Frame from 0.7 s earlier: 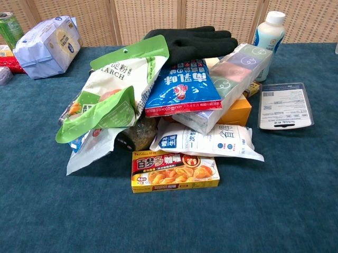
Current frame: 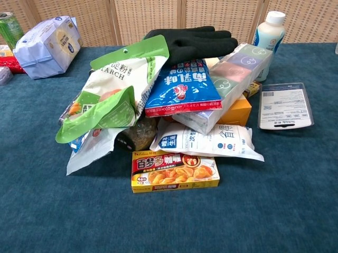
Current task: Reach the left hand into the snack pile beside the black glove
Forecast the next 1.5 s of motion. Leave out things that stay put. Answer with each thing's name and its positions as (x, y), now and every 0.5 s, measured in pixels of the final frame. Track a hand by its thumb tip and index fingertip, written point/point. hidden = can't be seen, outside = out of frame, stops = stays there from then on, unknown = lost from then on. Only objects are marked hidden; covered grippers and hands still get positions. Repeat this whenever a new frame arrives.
green and white starch bag: (116, 89) (116, 89) (113, 91) (94, 95)
translucent white plastic pouch: (98, 140) (98, 140) (99, 142) (104, 151)
small blue and white packet: (82, 134) (82, 134) (79, 136) (69, 143)
shiny dark wrapped packet: (73, 109) (73, 109) (70, 111) (57, 116)
left robot hand: outside (26, 91)/(92, 54) (82, 108)/(156, 84) (82, 102)/(131, 87)

